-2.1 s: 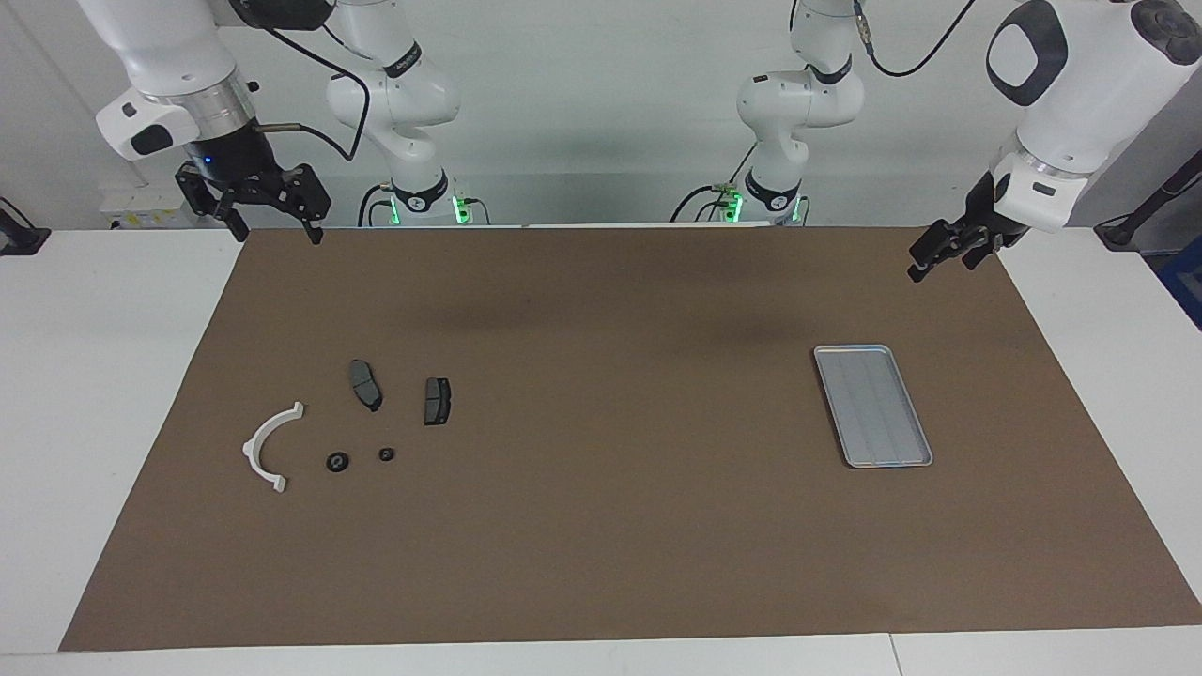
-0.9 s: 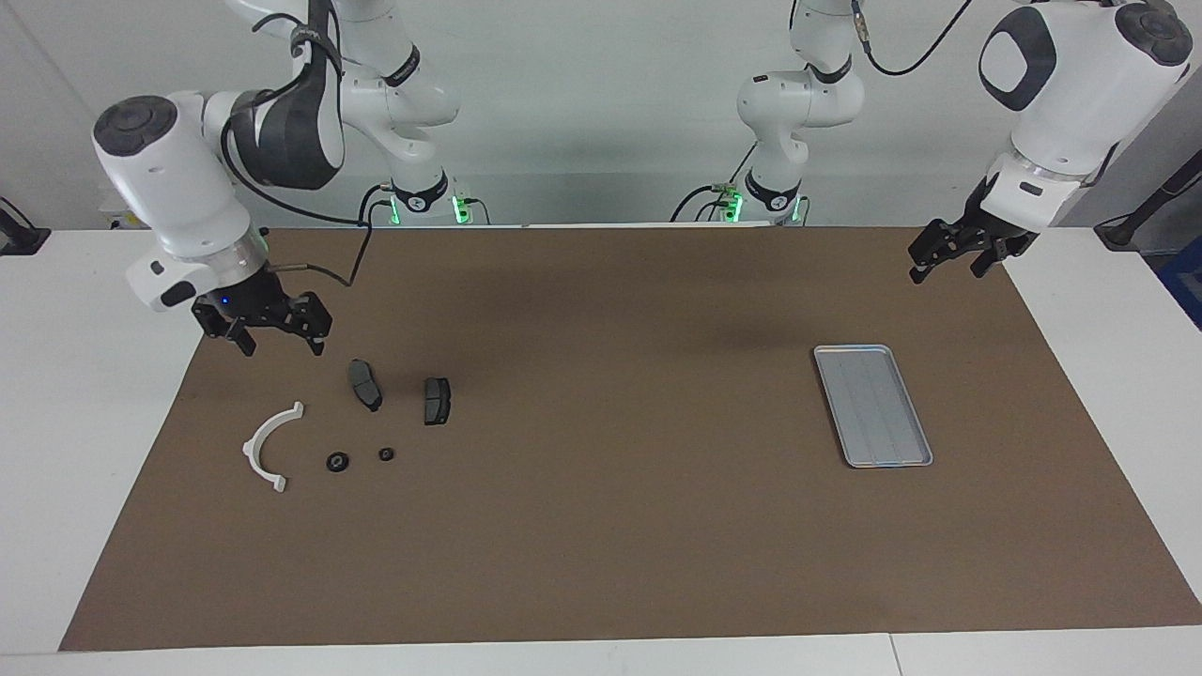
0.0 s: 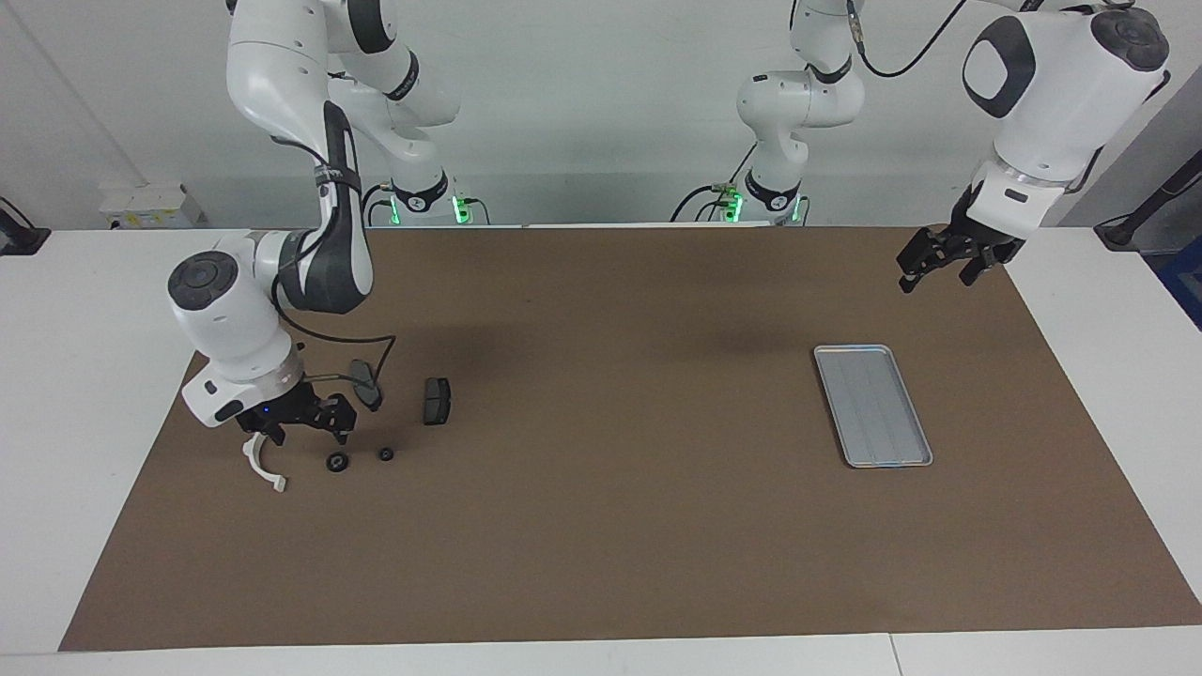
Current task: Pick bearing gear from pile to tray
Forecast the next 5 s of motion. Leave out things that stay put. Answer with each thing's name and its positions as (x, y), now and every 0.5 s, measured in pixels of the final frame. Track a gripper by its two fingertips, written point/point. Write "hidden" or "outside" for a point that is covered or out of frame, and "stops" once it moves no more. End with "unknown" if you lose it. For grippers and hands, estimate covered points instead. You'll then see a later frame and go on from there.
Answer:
larger black bearing gear: (338, 462) (338, 462) (338, 462) (357, 449) (375, 436) (546, 384) (608, 376) (618, 387) stops
robot's left gripper: (900, 290)/(955, 283) (887, 292)/(941, 283) (884, 292)/(937, 282) (881, 291)/(934, 282) (874, 291)/(925, 280) (876, 293)/(926, 279) (863, 298)/(912, 283) (855, 305)/(902, 288) (839, 314)/(884, 296) (810, 327)/(854, 308) (711, 362)/(755, 340)
robot's right gripper: (290, 450)/(343, 450) (300, 463)/(352, 463) (310, 463)/(360, 462) (327, 460)/(347, 460) (363, 436)/(385, 436) (540, 381)/(560, 385) (599, 375)/(617, 379) (610, 388)/(627, 392) (602, 393)/(624, 398) (526, 410)/(572, 417) (365, 453)/(416, 451)

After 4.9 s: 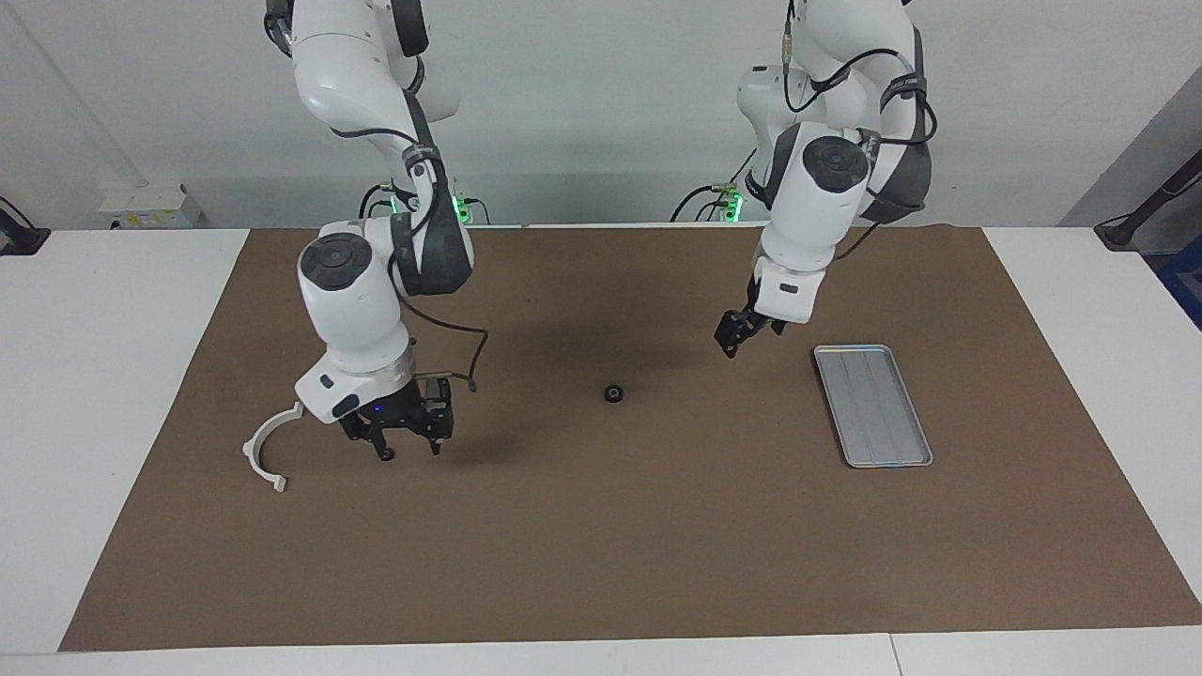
larger black bearing gear: (614, 392) (614, 392) (614, 392) (614, 392) (614, 392) (613, 394) (631, 399) (688, 406) (778, 384) (858, 377) (852, 377)
smaller black bearing gear: (385, 454) (385, 454) (385, 454) (385, 454) (385, 454) (385, 454) (384, 456) (383, 458) (378, 454) (492, 408) (575, 375)
robot's left gripper: (735, 353)/(778, 332) (636, 400)/(679, 375) (608, 407)/(649, 381) (596, 402)/(634, 376) (595, 406)/(630, 381) (601, 406)/(622, 391) (620, 411)/(633, 401) (696, 411)/(710, 399) (821, 378)/(835, 369) (855, 383)/(870, 377) (849, 384)/(864, 378)
robot's right gripper: (387, 449)/(438, 449) (358, 451)/(407, 445) (352, 452)/(399, 445) (352, 457)/(398, 449) (360, 462)/(406, 454) (372, 463)/(398, 458) (379, 462)/(391, 461) (378, 462)/(389, 460) (387, 451)/(399, 450) (485, 414)/(497, 413) (591, 373)/(602, 374)

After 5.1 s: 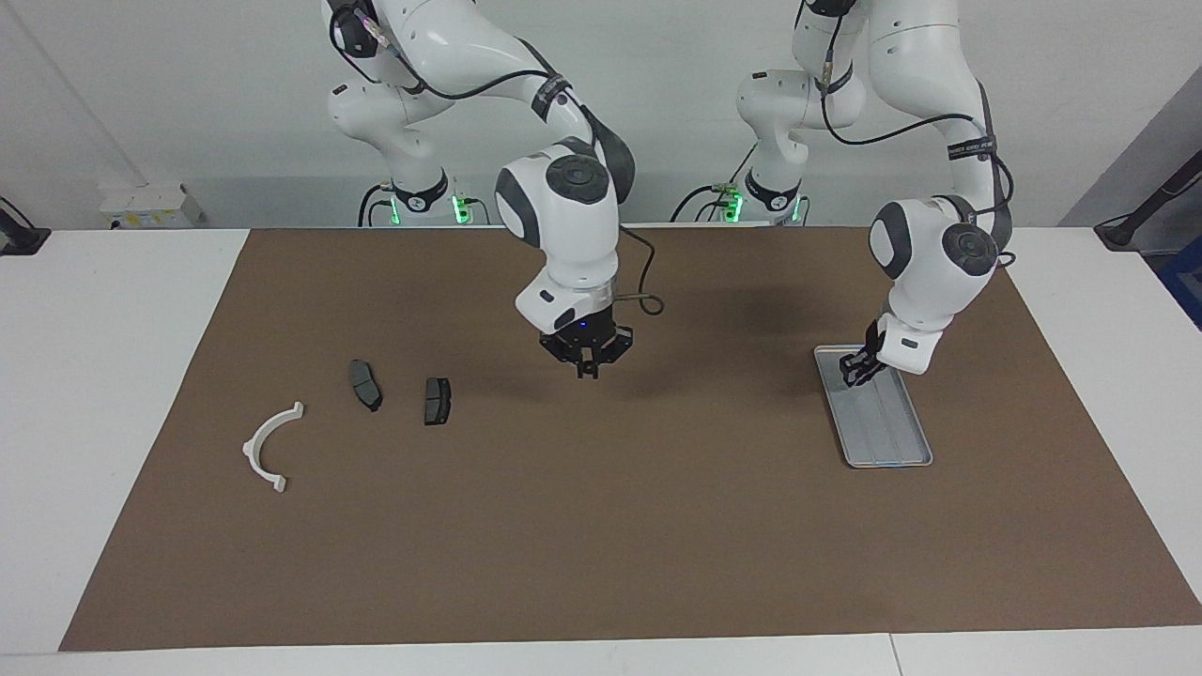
smaller black bearing gear: (588, 370) (628, 388) (633, 399) (632, 406) stops
robot's left gripper: (847, 383)/(862, 378) (840, 382)/(855, 376) (838, 384)/(858, 376) (849, 385)/(880, 373) (841, 390)/(875, 375) (825, 394)/(865, 374) (751, 393)/(792, 372) (657, 409)/(699, 386) (603, 408)/(645, 386) (607, 415)/(647, 391) (613, 417)/(642, 399)
robot's right gripper: (599, 375)/(610, 375) (622, 394)/(633, 395) (628, 406)/(639, 407) (626, 413)/(636, 414) (619, 416)/(636, 417) (598, 416)/(651, 419) (429, 455)/(491, 448) (261, 341)/(334, 333) (238, 263)/(311, 257) (260, 247)/(327, 243) (257, 245)/(325, 241)

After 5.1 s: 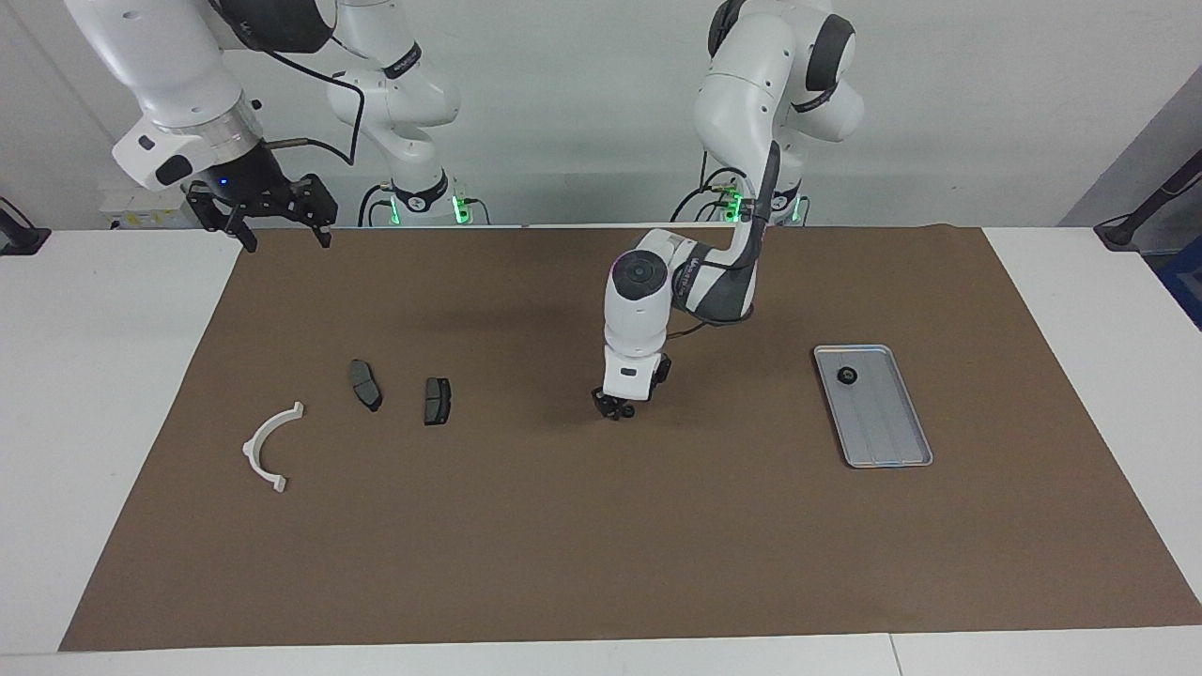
smaller black bearing gear: (627, 411) (633, 411) (719, 401) (806, 392) (874, 395) (888, 405) (887, 409) stops
robot's left gripper: (613, 418)/(642, 399) (621, 414)/(631, 407) (663, 418)/(673, 410) (807, 397)/(817, 390) (888, 404)/(898, 399) (878, 409)/(888, 404) (887, 413)/(896, 408) (886, 419)/(896, 414) (880, 422)/(903, 409) (897, 402)/(924, 386) (910, 335)/(948, 315)

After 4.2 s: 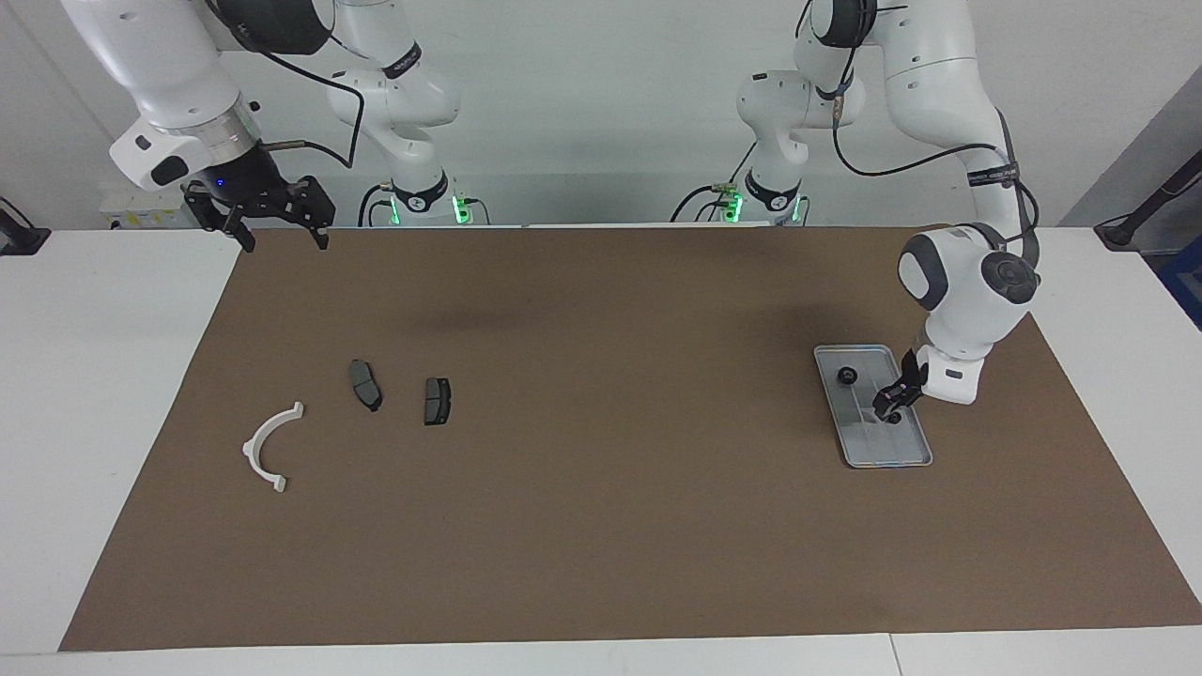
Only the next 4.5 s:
robot's left gripper: (881, 418)/(905, 405) (902, 379)/(936, 360) (915, 298)/(954, 279) (916, 266)/(957, 251) (918, 287)/(962, 273) (919, 294)/(965, 281) (916, 296)/(963, 284) (929, 290)/(978, 277) (926, 286)/(978, 275) (909, 286)/(966, 277)

